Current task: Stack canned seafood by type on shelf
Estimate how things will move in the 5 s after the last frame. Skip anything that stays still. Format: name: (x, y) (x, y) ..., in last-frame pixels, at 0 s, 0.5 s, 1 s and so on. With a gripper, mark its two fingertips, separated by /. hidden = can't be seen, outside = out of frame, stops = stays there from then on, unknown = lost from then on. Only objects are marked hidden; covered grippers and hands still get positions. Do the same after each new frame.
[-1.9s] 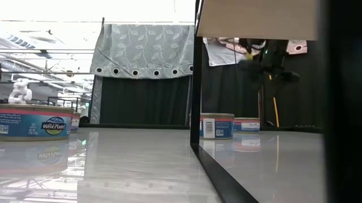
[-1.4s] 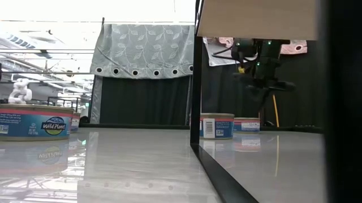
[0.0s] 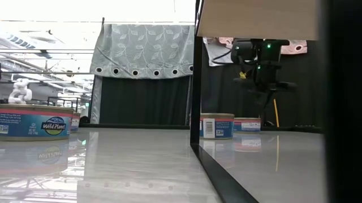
blue tuna can: (247, 125) (247, 125) (252, 119) (261, 119) (269, 118) (268, 122) (266, 126) (266, 126) (266, 126) (275, 119) (278, 119)
robot's right gripper: (260, 118)/(260, 118) (260, 121)/(261, 121) (268, 125)/(269, 125) (290, 124)/(291, 123) (286, 93)/(289, 95) (267, 115)/(269, 112) (269, 119)/(272, 118) (276, 109)/(276, 109) (282, 119)/(282, 119) (292, 129)/(292, 129) (308, 139)/(308, 139)

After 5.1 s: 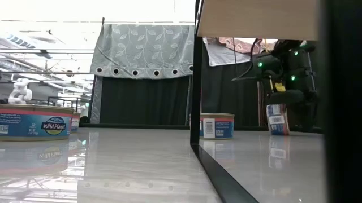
blue tuna can: (278, 119) (278, 119) (278, 119) (278, 119) (278, 119) (282, 118) (285, 117) hidden hidden hidden hidden
robot's right gripper: (309, 137)/(309, 137) (316, 94)/(318, 95) (290, 78)/(273, 76) (293, 101)/(265, 94) (291, 116)/(260, 110) (290, 124)/(264, 120) (293, 104)/(279, 103) outside outside outside outside

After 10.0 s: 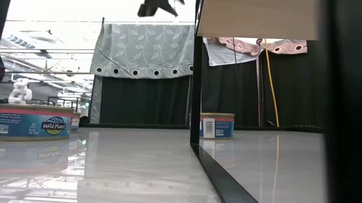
blue tuna can: (214, 126) (214, 126) (214, 126) (214, 126) (214, 126) (212, 126) (197, 120) (183, 114) (184, 114) (184, 114) (190, 109)
robot's left gripper: (178, 13)/(185, 2) (197, 62)/(197, 61) (207, 87)/(207, 86) (190, 98)/(190, 98) (188, 106)/(188, 106) (195, 114)/(195, 113) (163, 137)/(163, 137) (157, 55)/(158, 53) (169, 64)/(192, 42) (167, 91)/(199, 68) (170, 117)/(205, 98)
robot's right gripper: outside outside/(299, 3) outside/(300, 3) outside/(298, 4) outside/(296, 5) outside/(296, 5) outside/(297, 5) outside/(296, 5) outside/(287, 12) stops

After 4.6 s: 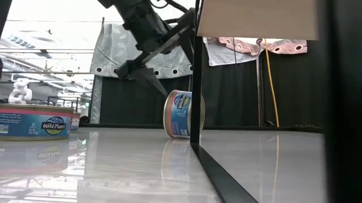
blue tuna can: (184, 114) (191, 107) (217, 34) hidden hidden hidden hidden hidden hidden hidden hidden
robot's left gripper: (168, 97)/(201, 76) (172, 117)/(203, 100) (210, 39)/(222, 20) outside outside outside outside outside outside outside outside
robot's right gripper: outside/(287, 12) outside/(287, 12) outside outside outside outside outside outside outside outside outside

